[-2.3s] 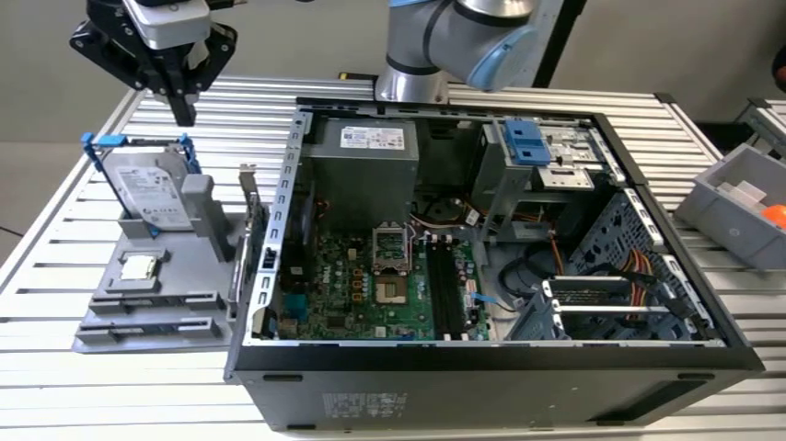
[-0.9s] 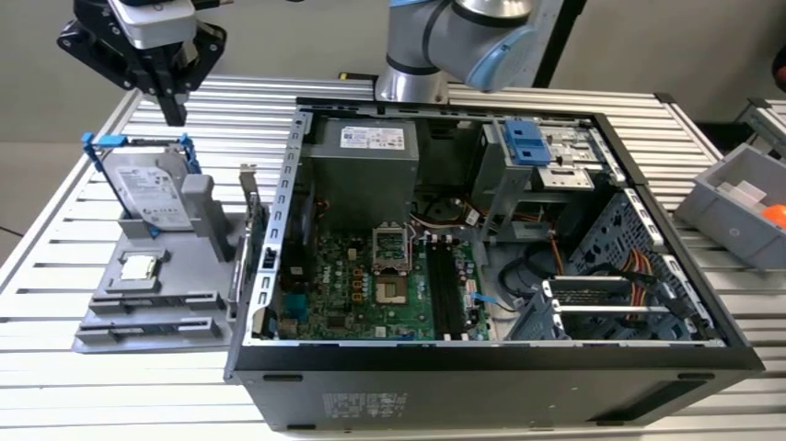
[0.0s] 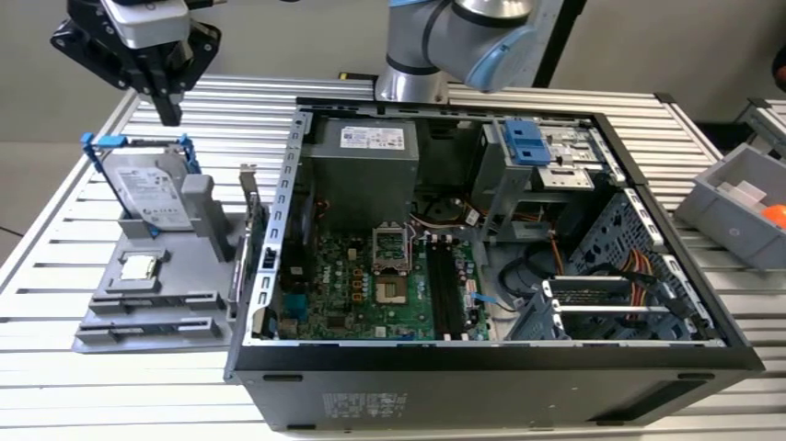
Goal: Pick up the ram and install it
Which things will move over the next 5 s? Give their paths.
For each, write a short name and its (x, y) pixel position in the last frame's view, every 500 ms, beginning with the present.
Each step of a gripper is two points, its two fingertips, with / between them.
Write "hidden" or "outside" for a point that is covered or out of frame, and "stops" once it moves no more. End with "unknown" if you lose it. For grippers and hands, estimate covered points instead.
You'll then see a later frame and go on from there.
gripper: (173, 120)/(173, 120) (171, 120)/(171, 120) (168, 120)/(168, 120) (166, 120)/(166, 120) (163, 119)/(163, 119) (160, 119)/(160, 119) (156, 119)/(156, 119) (150, 119)/(150, 119) (141, 119)/(141, 119) (134, 119)/(134, 119) (134, 119)/(134, 119)

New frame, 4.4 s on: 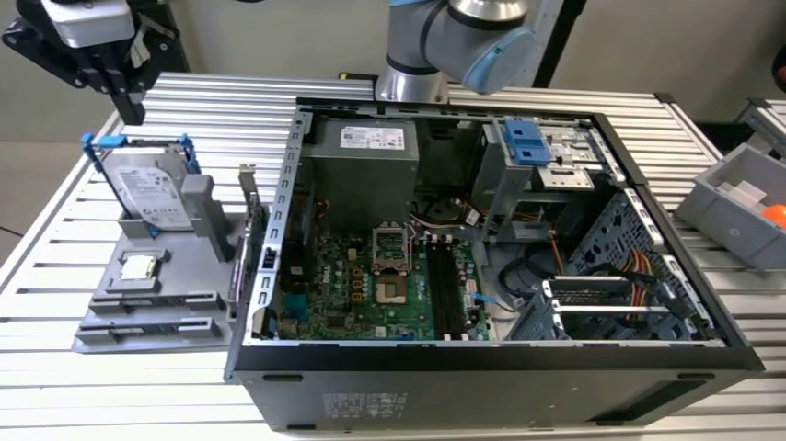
gripper: (135, 119)/(135, 119) (134, 119)/(134, 119) (137, 121)/(137, 121) (137, 125)/(137, 125) (134, 130)/(134, 130) (132, 135)/(132, 135) (132, 139)/(132, 139) (132, 143)/(132, 143) (132, 146)/(132, 146) (129, 153)/(129, 153) (125, 162)/(125, 162)

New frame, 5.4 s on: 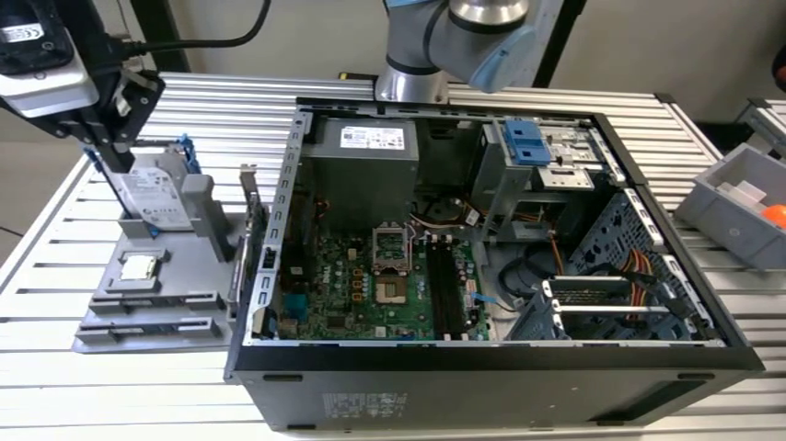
gripper: (123, 166)/(123, 166) (119, 175)/(119, 175) (114, 184)/(114, 184) (110, 190)/(110, 190) (107, 195)/(107, 195) (102, 203)/(102, 203) stops

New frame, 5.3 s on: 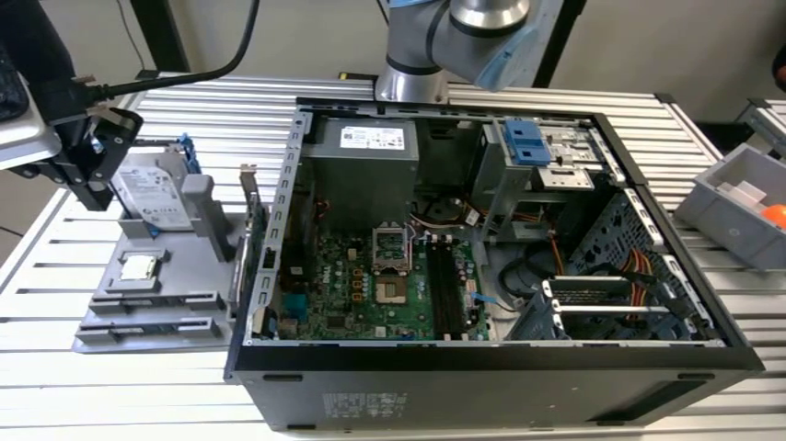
gripper: (101, 203)/(101, 203) (101, 203)/(101, 203) (101, 203)/(101, 203) (101, 203)/(101, 203) (101, 203)/(101, 203) (101, 203)/(101, 203) (100, 203)/(100, 203) (147, 193)/(38, 193) stops

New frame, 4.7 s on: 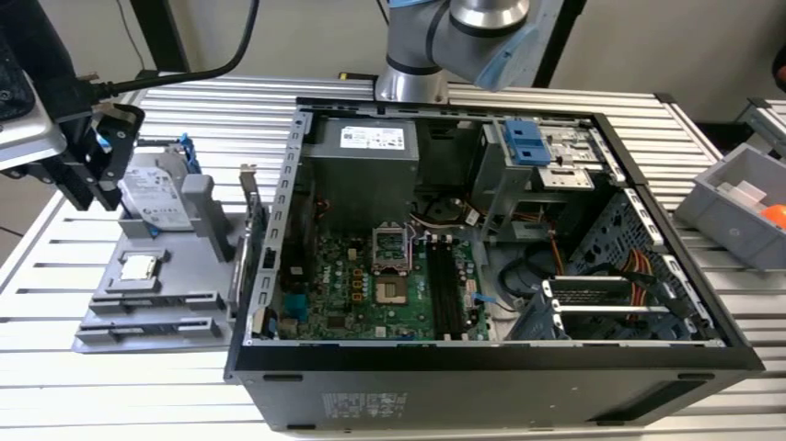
gripper: (147, 192)/(38, 193) (147, 192)/(38, 193) (101, 202)/(101, 202) stops

